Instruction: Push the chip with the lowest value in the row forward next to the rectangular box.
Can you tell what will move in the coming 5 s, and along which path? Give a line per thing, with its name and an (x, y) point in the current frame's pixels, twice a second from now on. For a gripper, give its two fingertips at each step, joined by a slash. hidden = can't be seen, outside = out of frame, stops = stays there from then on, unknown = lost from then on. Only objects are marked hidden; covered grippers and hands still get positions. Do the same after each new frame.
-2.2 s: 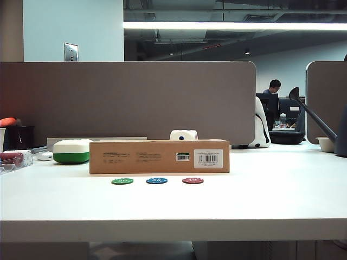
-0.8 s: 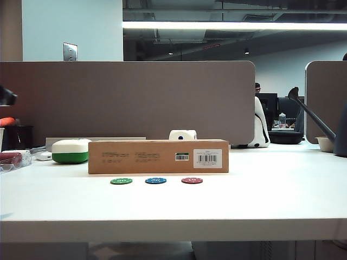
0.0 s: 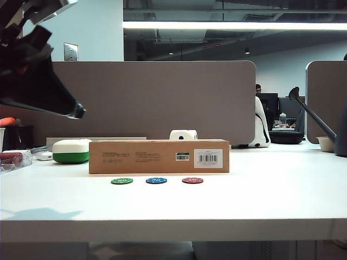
robot's right gripper: outside outside (311, 112)/(311, 112) (203, 167)/(203, 167) (192, 182)/(192, 182) (193, 182)/(193, 182) (192, 181)/(192, 181) (187, 181)/(187, 181) (190, 178)/(190, 178) stops

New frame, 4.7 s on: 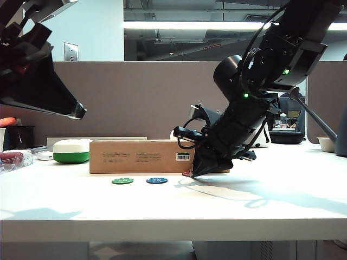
robot's left gripper: (86, 114)/(86, 114) (86, 114)/(86, 114) (80, 111)/(80, 111) (66, 93)/(66, 93) (42, 72)/(42, 72) outside outside outside outside outside outside
robot's right gripper: (192, 177)/(192, 177) (196, 160)/(196, 160) (210, 128)/(210, 128) (239, 94)/(239, 94) (264, 70)/(264, 70) (266, 67)/(266, 67) (268, 67)/(268, 67) (268, 67)/(268, 67) (267, 65)/(267, 65) (265, 60)/(265, 60) (270, 64)/(270, 64)

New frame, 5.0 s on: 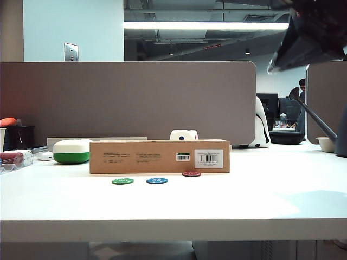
robot's right gripper: (271, 66)/(271, 66) (273, 74)/(273, 74) (273, 74)/(273, 74) (283, 67)/(283, 67) outside outside stops

